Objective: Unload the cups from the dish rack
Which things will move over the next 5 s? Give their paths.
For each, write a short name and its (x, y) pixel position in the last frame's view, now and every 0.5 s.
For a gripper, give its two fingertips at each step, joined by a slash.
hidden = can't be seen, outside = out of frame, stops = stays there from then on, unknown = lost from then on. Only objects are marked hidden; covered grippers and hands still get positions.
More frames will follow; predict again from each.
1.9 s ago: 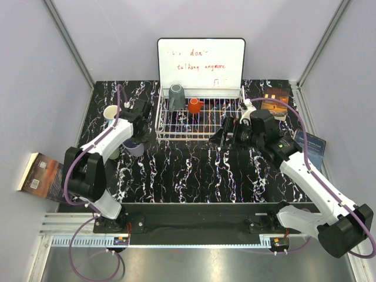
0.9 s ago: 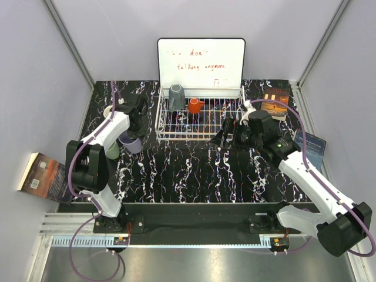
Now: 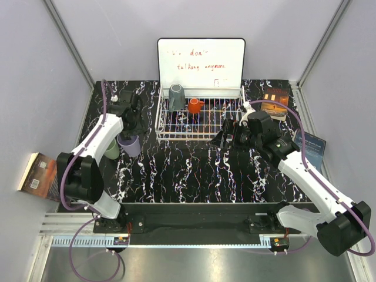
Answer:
small orange mug: (195, 106) (195, 106) (195, 106) (195, 106) (195, 106) (195, 106) (195, 106) (196, 105) (199, 108) (202, 108) (205, 110)
robot's left gripper: (131, 138)/(144, 134) (131, 111)/(149, 105) (129, 134)/(147, 130) (129, 136)/(148, 132) (139, 127)/(158, 124) (140, 130)/(159, 127) (141, 134)/(159, 131) (140, 135)/(158, 131) (140, 135)/(158, 132) (145, 133)/(163, 130) (158, 121)/(175, 117)
robot's right gripper: (211, 142)/(228, 145) (207, 130)/(224, 133) (194, 94)/(213, 96) (192, 96)/(210, 96) (193, 100)/(211, 100) (188, 106)/(206, 105) (187, 106)/(204, 105) (191, 104)/(203, 103) (192, 105)/(203, 104) (197, 107)/(209, 106) (202, 108)/(213, 110)

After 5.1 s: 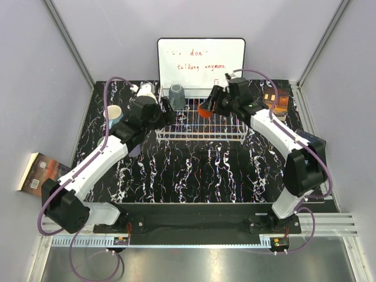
small orange mug: (205, 110) (207, 105) (206, 103) (203, 108) (202, 110) (202, 110) (201, 110) (199, 111) stops
robot's left gripper: (159, 118)/(176, 114) (174, 112)/(183, 106) (191, 110)/(199, 108) (189, 100)/(198, 98) (192, 99)/(200, 96) (190, 103)/(198, 101) (194, 106)/(200, 103) (197, 106)/(200, 105) (195, 107)/(203, 104) (191, 109)/(198, 107) (190, 106)/(197, 103)
robot's right gripper: (202, 107)/(212, 110) (208, 102)/(209, 109) (208, 101)/(205, 107) (204, 106)/(202, 113) (203, 111)/(201, 118) (202, 109)/(201, 115) (199, 109)/(197, 114) (197, 109)/(196, 115) (196, 111)/(195, 116) (196, 107)/(195, 113) (197, 112)/(196, 117)

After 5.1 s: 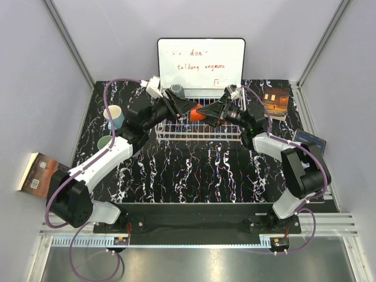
small orange mug: (197, 113) (196, 113) (196, 113) (196, 112) (195, 112) (190, 114) (191, 127) hidden (209, 160) (211, 163) (211, 163)
robot's left gripper: (192, 105)/(197, 103) (196, 102)/(198, 101) (198, 105)/(202, 102) (200, 104)/(200, 104) (199, 106)/(199, 106) (191, 104)/(191, 104) (197, 131)/(198, 131) (206, 155)/(207, 156) (217, 161)/(218, 162) (219, 166)/(220, 166) (215, 167)/(220, 170)
robot's right gripper: (198, 112)/(196, 117) (198, 113)/(196, 118) (197, 114)/(196, 119) (198, 114)/(197, 118) (198, 116)/(198, 120) (198, 122)/(201, 127) (217, 112)/(230, 117) (225, 112)/(239, 118) (226, 112)/(240, 119) stops

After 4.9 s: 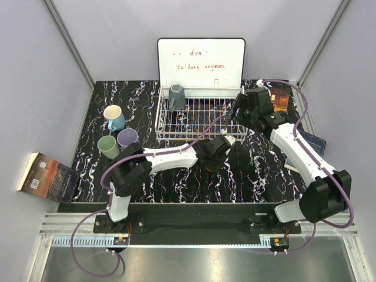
large grey-blue mug: (176, 97) (176, 97) hidden (176, 97) (176, 97) (176, 97) (177, 97) (178, 100) (182, 96) (198, 108) (205, 109)
robot's left gripper: (217, 167)/(220, 169) (214, 155)/(225, 162) (174, 101)/(191, 102) (159, 87)/(177, 85) (163, 87)/(181, 85) (168, 93)/(185, 92) (173, 94)/(187, 94) (171, 97)/(185, 97) (174, 88)/(188, 85) (193, 107)/(201, 100) (201, 109)/(206, 103)
robot's right gripper: (227, 115)/(241, 121) (227, 114)/(241, 121) (226, 115)/(240, 121) (223, 121)/(236, 127) (224, 125)/(237, 131) (224, 127)/(238, 133) (224, 127)/(238, 133) (224, 128)/(238, 133) (224, 128)/(237, 134) (216, 121)/(225, 125) (212, 118)/(218, 122)

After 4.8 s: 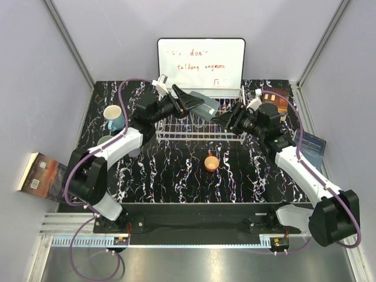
large grey-blue mug: (203, 107) (209, 113) (210, 115) (211, 117) (214, 118) (217, 116) (218, 115) (218, 117) (220, 124) (243, 123) (245, 137)
robot's left gripper: (199, 106)/(204, 99) (207, 113)/(211, 106) (209, 115)/(213, 107) (211, 118)/(216, 110) (214, 119)/(218, 111) (219, 116)/(219, 106) (219, 116)/(217, 105) (218, 115)/(216, 104) (198, 98)/(197, 88) (179, 104)/(194, 98) (161, 118)/(181, 114)
robot's right gripper: (212, 119)/(219, 123) (211, 117)/(215, 120) (210, 117)/(214, 120) (211, 119)/(215, 122) (213, 120)/(217, 122) (212, 116)/(214, 117) (212, 114)/(213, 115) (212, 115)/(213, 115) (215, 122)/(216, 122) (233, 115)/(236, 116) (236, 132)/(239, 133)

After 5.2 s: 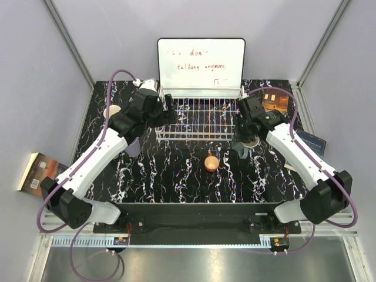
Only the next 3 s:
large grey-blue mug: (245, 143) (242, 152) (238, 154) (234, 155) stops
robot's left gripper: (156, 119)/(176, 115) (146, 117)/(168, 114) (144, 122)/(166, 119) (144, 127)/(165, 123) (144, 127)/(166, 124) (145, 128)/(166, 125) (143, 124)/(165, 123)
robot's right gripper: (234, 140)/(236, 141) (231, 150)/(234, 150) (228, 153)/(231, 154) (224, 155)/(226, 156) (222, 153)/(229, 154) (222, 142)/(232, 144) (224, 124)/(245, 125)

